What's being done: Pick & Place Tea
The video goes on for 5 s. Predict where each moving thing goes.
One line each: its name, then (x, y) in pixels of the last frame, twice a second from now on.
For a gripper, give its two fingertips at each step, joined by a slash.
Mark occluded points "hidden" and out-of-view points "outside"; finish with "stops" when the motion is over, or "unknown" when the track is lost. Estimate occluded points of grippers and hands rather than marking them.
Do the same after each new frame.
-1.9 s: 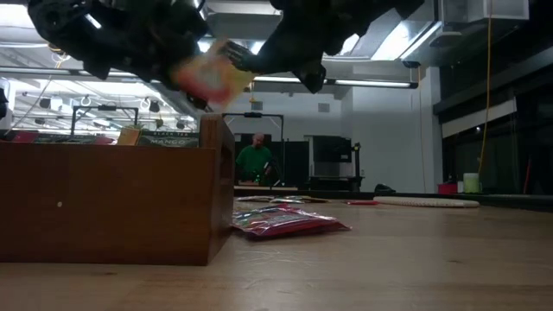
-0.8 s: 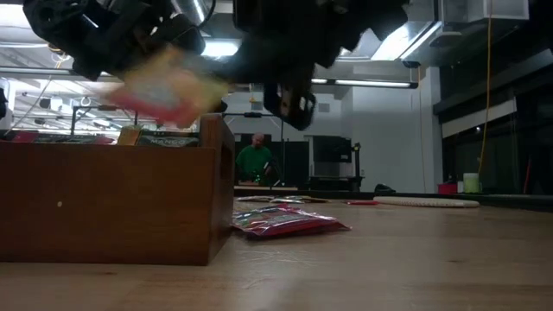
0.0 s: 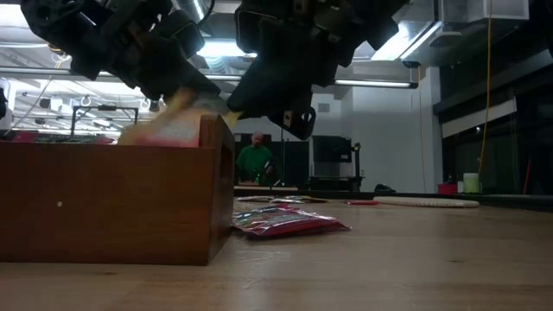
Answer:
red foil tea packet: (296, 226) (296, 226) (296, 226) (304, 227) (317, 227) (322, 227) (319, 226) (305, 222) (291, 217) (275, 210) (267, 207)
red strawberry tea packet: (278, 216) (278, 216) (278, 216) (265, 214) (242, 210) (227, 208) (219, 206) stops
orange-brown tea packet: (272, 221) (272, 221) (272, 221) (264, 220) (249, 217) (231, 214) (213, 213) stops
robot's left gripper: (225, 105)/(219, 94) (225, 105)/(219, 94) (221, 104)/(215, 93) (219, 106)/(213, 95) (217, 109)/(211, 98) (221, 120)/(217, 111) (206, 137)/(203, 129) (204, 135)/(199, 127) (205, 136)/(201, 128) (209, 141)/(207, 135) (202, 158)/(202, 156)
robot's right gripper: (232, 110)/(233, 117) (235, 108)/(237, 126) (299, 185)/(300, 193) (282, 231)/(282, 232) (255, 233)/(255, 233) (258, 208)/(258, 208) (260, 160)/(260, 161) (332, 195)/(332, 196) (312, 232)/(313, 232) (292, 210)/(292, 210) (265, 190)/(265, 190)

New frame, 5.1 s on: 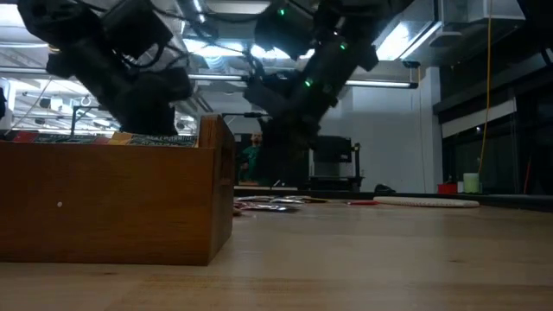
red strawberry tea packet: (219, 206) (218, 206) hidden hidden hidden hidden hidden (112, 28) (95, 47) (66, 79) (36, 111)
robot's left gripper: (192, 169)/(193, 166) (180, 185)/(183, 180) (186, 182)/(191, 177) (179, 198)/(188, 189) (187, 196)/(191, 191) (183, 195)/(183, 195) (173, 155)/(173, 155) (132, 59)/(132, 59) (67, 19)/(67, 19) (37, 15)/(36, 15) (45, 87)/(45, 87)
robot's right gripper: (254, 179)/(255, 179) (231, 191)/(231, 191) (238, 220)/(239, 221) (232, 218)/(232, 218) (232, 217)/(233, 217) (227, 217)/(230, 218) stops

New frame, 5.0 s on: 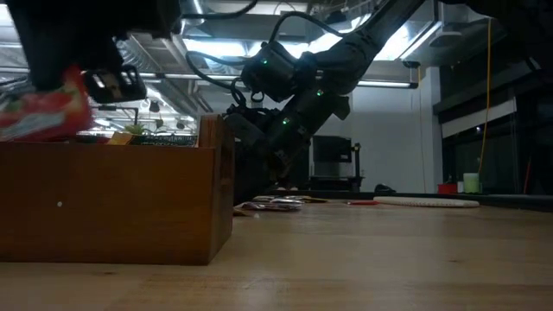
red strawberry tea packet: (36, 111) (31, 130) (26, 145) (26, 146) (26, 147) (26, 147) (22, 133) (33, 119) (40, 117) (39, 118) hidden
robot's left gripper: (45, 87)/(45, 87) (37, 98)/(36, 96) (47, 107)/(27, 88) (8, 111)/outside (14, 121)/outside outside outside (32, 104)/(32, 104) (36, 93)/(36, 93) (17, 94)/(17, 94) (16, 95)/(14, 93)

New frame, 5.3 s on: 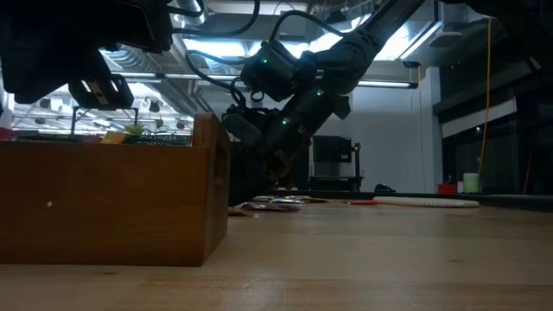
orange-brown tea packet: (222, 213) (216, 213) (214, 213) (214, 213) (211, 213) (208, 213) (208, 213) (208, 213) (208, 213) hidden hidden
robot's left gripper: (19, 99)/(12, 92) (79, 128)/(72, 123) (183, 140)/(182, 140) (192, 173)/(192, 173) (186, 186)/(186, 186) (179, 186)/(179, 185) (186, 197)/(191, 189) (198, 196)/(203, 190) (192, 207)/(192, 207) (181, 201)/(181, 201) (149, 202)/(149, 202)
robot's right gripper: (226, 218)/(230, 220) (229, 212)/(233, 214) (244, 174)/(248, 177) (237, 172)/(237, 172) (231, 224)/(232, 225) (237, 232)/(237, 232) (236, 232)/(237, 232) (237, 232)/(237, 232) (237, 231)/(237, 231) (234, 227)/(238, 227) (236, 219)/(243, 219)

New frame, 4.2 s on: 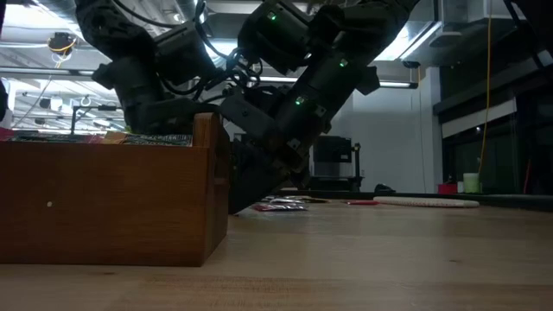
orange-brown tea packet: (208, 213) hidden hidden hidden (143, 141) (122, 98) (101, 54) hidden hidden hidden hidden
robot's left gripper: (189, 208)/(189, 208) (166, 200)/(166, 200) (147, 200)/(147, 200) (141, 164)/(141, 164) (132, 129)/(132, 129) (122, 111)/(122, 111) (90, 42)/(90, 42) outside outside outside outside
robot's right gripper: (237, 230)/(237, 230) (233, 226)/(239, 226) (247, 218)/(253, 218) (258, 225)/(263, 225) (254, 224)/(260, 223) (254, 221)/(260, 220) (253, 220)/(258, 218) stops

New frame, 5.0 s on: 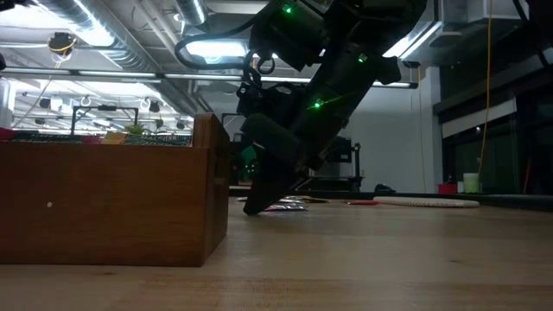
robot's left gripper: outside outside (16, 88)/(8, 80) (150, 115)/(150, 114) (194, 141)/(195, 141) (230, 156)/(230, 156) (247, 167)/(247, 167) (271, 206)/(271, 206) (259, 213)/(259, 213) (256, 180)/(256, 180) (242, 210)/(243, 210)
robot's right gripper: (251, 218)/(256, 216) (250, 217)/(255, 215) (250, 217)/(255, 215) (294, 156)/(300, 156) (294, 171)/(295, 170) (300, 191)/(301, 190) (298, 186)/(299, 186) (350, 174)/(351, 174) (340, 198)/(340, 198) (334, 199)/(337, 199) (325, 197)/(328, 197)

